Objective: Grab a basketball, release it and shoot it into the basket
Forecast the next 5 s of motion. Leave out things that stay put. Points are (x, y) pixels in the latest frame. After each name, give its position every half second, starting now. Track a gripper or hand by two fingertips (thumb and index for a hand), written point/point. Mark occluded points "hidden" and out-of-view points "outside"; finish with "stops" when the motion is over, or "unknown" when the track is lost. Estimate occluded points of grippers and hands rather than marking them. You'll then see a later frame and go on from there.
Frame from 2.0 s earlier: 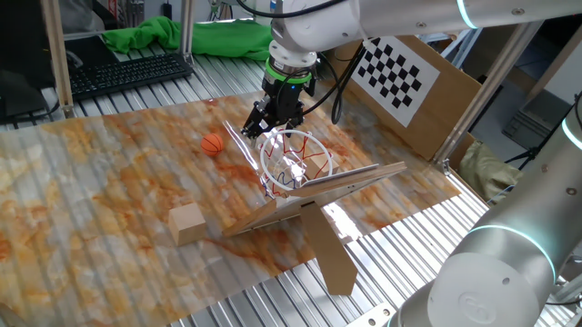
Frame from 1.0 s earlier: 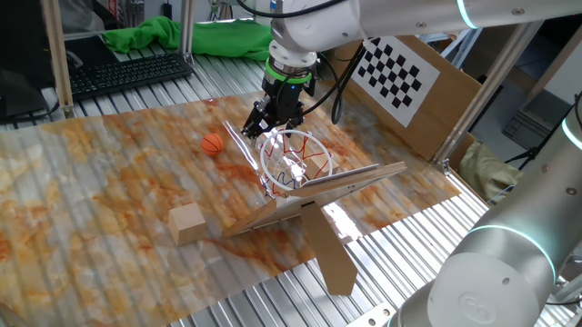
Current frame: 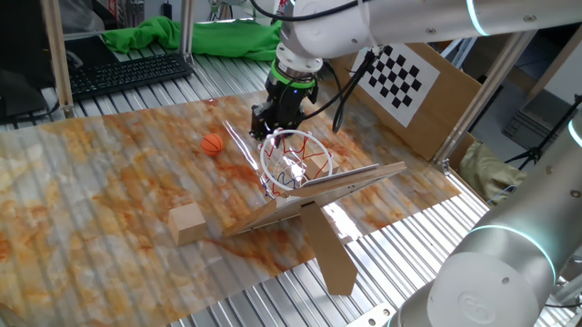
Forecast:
gripper: (257, 148)/(275, 146) (265, 148)/(266, 147) (259, 145)/(259, 145) (247, 142)/(247, 142) (234, 135)/(234, 135) (224, 130)/(224, 130) (218, 126)/(218, 126) stops

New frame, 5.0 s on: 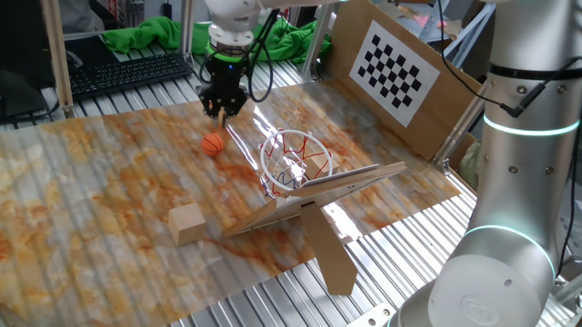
small orange basketball: (212, 144) (212, 144) (212, 144) (212, 144) (212, 144) (212, 144) (212, 144) (211, 143) (211, 137) (215, 121) (221, 108)
gripper: (216, 128)/(220, 128) (208, 128)/(225, 127) (197, 131)/(227, 129) (196, 133)/(225, 131) (195, 139)/(224, 137) (194, 143)/(222, 141) (195, 144)/(222, 141) (199, 143)/(217, 141) (199, 141)/(217, 138) (202, 125)/(220, 123) (211, 105)/(230, 103)

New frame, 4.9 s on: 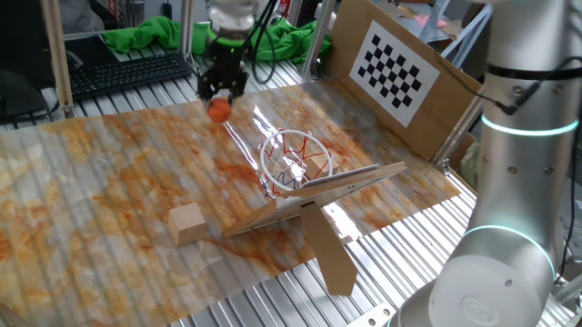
small orange basketball: (219, 110) (231, 99) (240, 93) (251, 91) (260, 89) (266, 87) (270, 91) (271, 91) stops
gripper: (210, 108)/(228, 106) (222, 97)/(241, 95) (229, 92)/(250, 90) (240, 90)/(260, 88) (247, 89)/(268, 87) (253, 87)/(275, 85) (257, 90)/(279, 87) (259, 91)/(281, 89) stops

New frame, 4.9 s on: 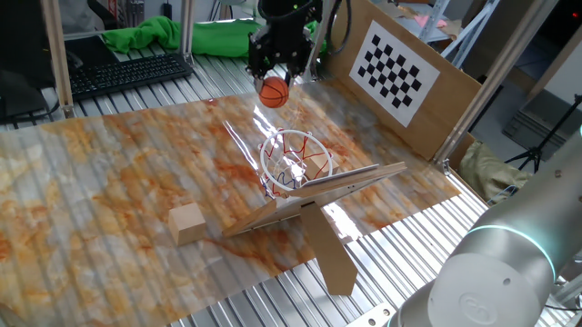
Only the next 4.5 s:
small orange basketball: (274, 92) (281, 93) (291, 105) (300, 118) (303, 128) (300, 132) (240, 104) (165, 54) (148, 39) (149, 43)
hand: outside outside outside outside outside outside outside (111, 17)/(116, 27) (150, 27)/(156, 34) (137, 22)/(144, 26)
gripper: (260, 93)/(283, 91) (270, 94)/(293, 91) (281, 100)/(305, 98) (288, 117)/(311, 115) (290, 129)/(313, 127) (284, 131)/(308, 130) (276, 130)/(312, 129) (269, 129)/(314, 127) (271, 132)/(309, 131) (269, 134)/(308, 133)

